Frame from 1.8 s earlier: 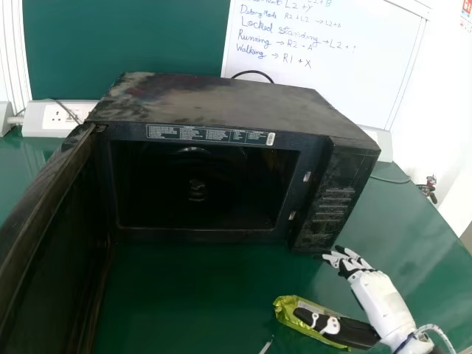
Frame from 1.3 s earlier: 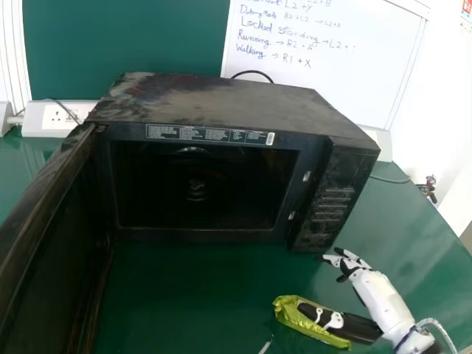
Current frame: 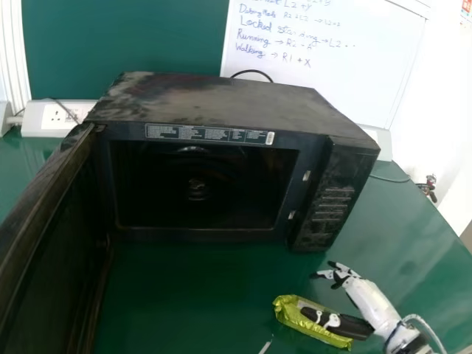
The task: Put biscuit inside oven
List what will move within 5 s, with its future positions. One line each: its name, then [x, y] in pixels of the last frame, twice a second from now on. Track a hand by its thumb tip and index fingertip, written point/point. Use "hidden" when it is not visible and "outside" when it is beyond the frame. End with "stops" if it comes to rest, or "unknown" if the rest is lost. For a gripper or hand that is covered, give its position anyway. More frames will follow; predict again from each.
right robot hand: [301, 310]/[310, 276] [319, 303]/[327, 271] [310, 312]/[319, 279] [307, 316]/[317, 284] [306, 318]/[316, 287] [301, 323]/[312, 290] [299, 330]/[311, 296] [297, 337]/[310, 302] stops

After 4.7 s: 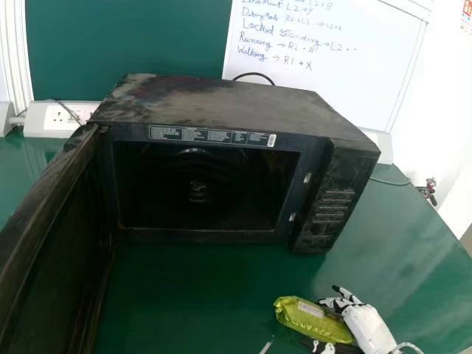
green biscuit packet: [315, 322] [313, 320] [311, 319] [311, 320] [312, 323] [311, 322] [310, 322] [309, 323] [308, 325] [307, 327] [305, 329]
right robot hand: [301, 340]/[314, 303] [299, 339]/[313, 304] [296, 337]/[311, 305] [295, 333]/[313, 308] [294, 331]/[313, 309] [295, 335]/[312, 309] [297, 345]/[311, 310] [297, 349]/[313, 312] [299, 337]/[312, 313] [300, 325]/[311, 313] [297, 325]/[309, 314]

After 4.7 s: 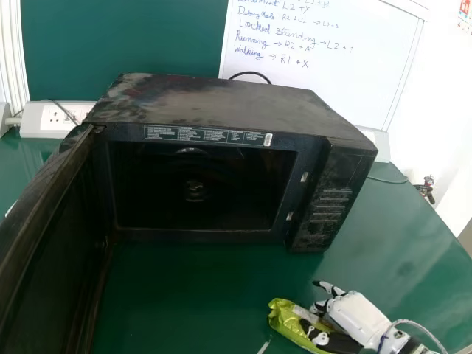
green biscuit packet: [306, 328] [304, 330] [303, 331] [304, 330] [304, 330] [304, 330] [304, 330] [304, 330] [304, 330] [303, 319] [301, 305]
right robot hand: [300, 321]/[311, 313] [296, 327]/[308, 314] [292, 338]/[305, 315] [290, 351]/[304, 314] [292, 353]/[303, 314] [293, 353]/[302, 313] [291, 353]/[302, 313] [289, 339]/[304, 312] [288, 336]/[305, 311] [285, 322]/[302, 298] [282, 304]/[300, 281]

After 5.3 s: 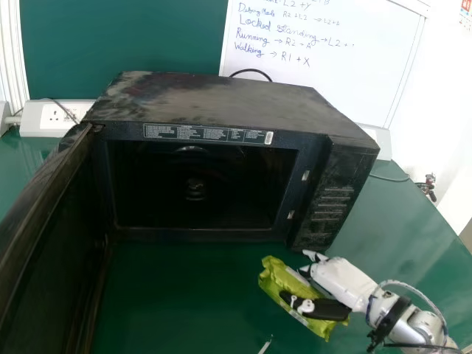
green biscuit packet: [300, 296] [282, 277] [259, 267] [244, 260] [237, 244] [230, 227] [221, 213] [214, 206] [214, 202] [216, 194] [218, 195]
right robot hand: [280, 294]/[298, 271] [261, 273]/[280, 250] [237, 263]/[256, 240] [222, 256]/[241, 233] [214, 238]/[235, 218] [208, 218]/[230, 201] [201, 203]/[223, 188] [193, 196]/[217, 182] [193, 191]/[218, 178] [196, 182]/[221, 172] [198, 182]/[223, 173]

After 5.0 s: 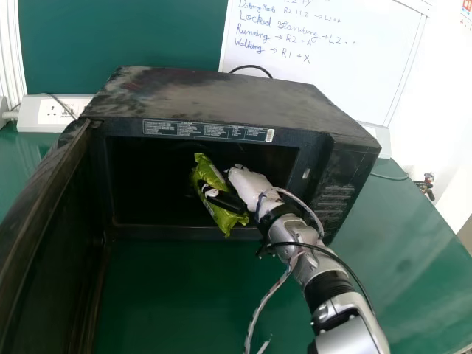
green biscuit packet: [218, 195] [216, 192] [217, 192] [212, 187] [209, 185] [204, 190] [197, 198] [195, 201] stops
right robot hand: [198, 182]/[223, 173] [197, 179]/[222, 170] [198, 179]/[223, 170] [193, 173]/[219, 165] [189, 172]/[216, 162] [186, 175]/[213, 164] [182, 181]/[209, 168] [182, 183]/[208, 169] [187, 187]/[210, 169] [199, 203]/[219, 183] [217, 223]/[233, 198]

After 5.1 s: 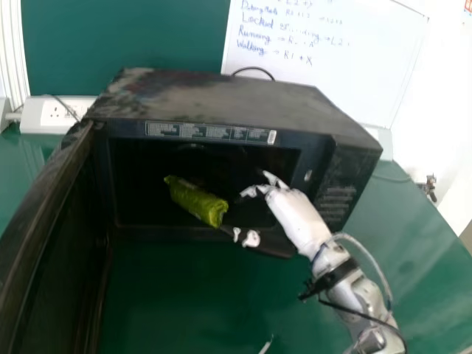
black microwave oven door: [56, 264] [57, 265] [57, 265] [69, 265] [125, 262] [181, 260] [193, 242] [206, 225] [213, 216] [219, 206] [221, 188]
right robot hand: [221, 227]/[235, 201] [267, 243]/[282, 217] [313, 259]/[328, 234] [351, 272]/[366, 247] [354, 273]/[369, 249] [356, 273]/[371, 251] [357, 271]/[372, 250] [359, 270]/[373, 248] [359, 269]/[373, 248] [357, 267]/[371, 248] [355, 268]/[369, 248]
left robot hand: outside outside outside outside outside [80, 289]/[105, 219] [118, 305]/[126, 233] [157, 322]/[147, 247] [175, 321]/[159, 252] [188, 302]/[173, 236] [210, 291]/[198, 228]

